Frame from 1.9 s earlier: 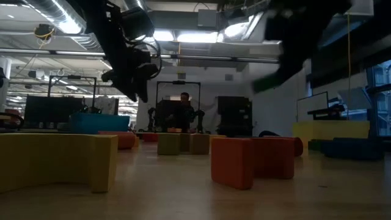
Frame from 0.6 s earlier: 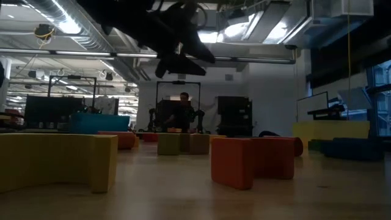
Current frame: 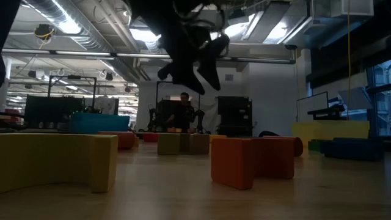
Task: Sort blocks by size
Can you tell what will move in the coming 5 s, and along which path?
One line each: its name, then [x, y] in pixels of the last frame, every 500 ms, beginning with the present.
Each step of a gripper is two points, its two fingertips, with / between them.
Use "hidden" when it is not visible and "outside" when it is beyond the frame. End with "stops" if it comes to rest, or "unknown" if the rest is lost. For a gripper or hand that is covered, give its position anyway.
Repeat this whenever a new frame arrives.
yellow cylinder block: hidden hidden hidden hidden hidden hidden [274, 89] [288, 68] [290, 68] [303, 75] hidden
robot's left gripper: [205, 94]/[217, 91] [199, 126]/[213, 124] [189, 132]/[204, 130] [190, 133]/[204, 131] [190, 147]/[203, 147] [217, 137]/[224, 136] [277, 86]/[284, 78] [284, 76]/[291, 66] [289, 71]/[296, 61] [287, 75]/[298, 58] [275, 90]/[288, 73]
robot's right gripper: outside outside outside outside outside [363, 57]/[344, 56] [342, 40]/[324, 34] [311, 54]/[298, 44] [294, 80]/[283, 67] [296, 86]/[286, 76] [386, 105]/[362, 102]

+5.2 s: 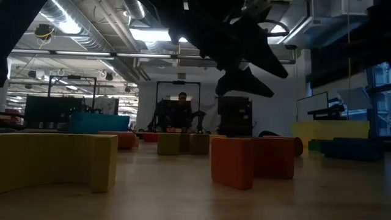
brown wooden block: [195, 144] [195, 144] [195, 144] [195, 144] [196, 144] [199, 143] [193, 121] [160, 96] [110, 104] hidden hidden
robot's left gripper: [273, 93]/[285, 78] [276, 89]/[282, 83] [233, 107]/[230, 107] [212, 119]/[199, 121] [207, 132]/[194, 134] [202, 151]/[192, 153] [214, 123]/[213, 123] [147, 93]/[147, 94] [107, 102]/[108, 103] [92, 110]/[93, 113] [101, 115]/[102, 118]
robot's right gripper: outside outside outside outside outside outside outside [367, 84]/[336, 80] [338, 87]/[324, 88] [341, 104]/[332, 102] [361, 108]/[351, 105]

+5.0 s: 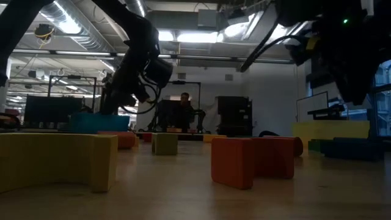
large blue block: [354, 149] [354, 149] [354, 149] [354, 149] [354, 149] [354, 149] [354, 149] [334, 138] [246, 91] [177, 57] [143, 67]
robot's left gripper: [101, 115]/[102, 118] [104, 116]/[104, 119] [104, 116]/[104, 119] [106, 118]/[107, 120] [108, 118]/[109, 121] [113, 105]/[114, 107] [117, 90]/[118, 92] [135, 77]/[137, 78] [140, 56]/[142, 56] [134, 35]/[137, 32] [133, 32]/[136, 29]
robot's right gripper: [361, 108]/[351, 105] [351, 130]/[354, 129] [338, 130]/[347, 129] [337, 130]/[351, 129] [336, 136]/[351, 132] [346, 141]/[353, 138] [354, 157]/[359, 153] [341, 146]/[342, 145] [248, 96]/[248, 95] [165, 46]/[166, 47] [120, 63]/[122, 65]

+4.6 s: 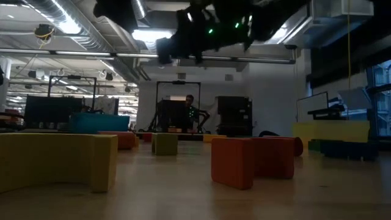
large blue block: [164, 51] [138, 71] [111, 92] hidden hidden hidden hidden hidden hidden hidden hidden
robot's left gripper: [134, 33]/[136, 30] [133, 32]/[135, 29] [123, 36]/[125, 33] [61, 31]/[67, 26] outside/[4, 9] outside outside outside outside outside [71, 88]/[77, 85]
robot's right gripper: [158, 46]/[159, 47] [113, 69]/[115, 71] [105, 83]/[111, 86] [107, 83]/[117, 87] [146, 87]/[151, 86] [194, 65]/[196, 66] [227, 41]/[228, 45] [246, 25]/[248, 31] [273, 37]/[271, 45] [293, 50]/[287, 59] [300, 66]/[293, 73]

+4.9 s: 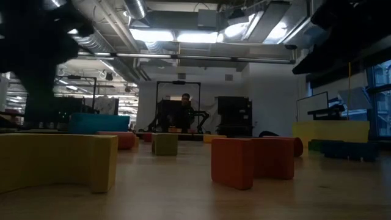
green studded brick: [40, 101] [109, 86] [178, 70] [219, 62] [220, 63] [221, 65] [231, 73] [254, 92] [281, 107] [311, 107] [320, 109]
robot's left gripper: [42, 96]/[49, 93] [161, 62]/[164, 57] [212, 56]/[214, 50] [225, 63]/[227, 57] [224, 67]/[227, 61] [224, 68]/[227, 61] [224, 69]/[228, 61] [221, 74]/[229, 60] [220, 77]/[228, 64] [218, 81]/[226, 69] [220, 72]/[227, 61]
robot's right gripper: [302, 66]/[294, 73] [296, 62]/[288, 68] [274, 31]/[267, 31] [253, 45]/[247, 39] [235, 57]/[232, 48] [230, 74]/[225, 64] [229, 73]/[225, 66] [249, 98]/[244, 90] [291, 109]/[285, 100] [328, 111]/[321, 103] [330, 114]/[324, 105]

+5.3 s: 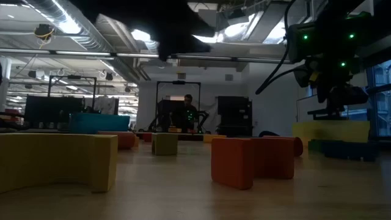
blue studded brick: hidden hidden hidden hidden hidden hidden hidden [5, 116] [155, 79] [187, 70] [197, 73]
robot's left gripper: [211, 48]/[214, 37] [95, 36]/[103, 10] outside outside outside outside outside outside [149, 75]/[154, 69] [185, 68]/[188, 63] [194, 78]/[198, 73]
robot's right gripper: [331, 115]/[323, 104] [333, 121]/[325, 110] [326, 121]/[319, 110] [326, 121]/[319, 110] [325, 121]/[318, 110] [325, 121]/[318, 110] [325, 121]/[318, 110] [322, 114]/[316, 103] [292, 107]/[288, 101] [244, 67]/[242, 66] [220, 68]/[220, 63]

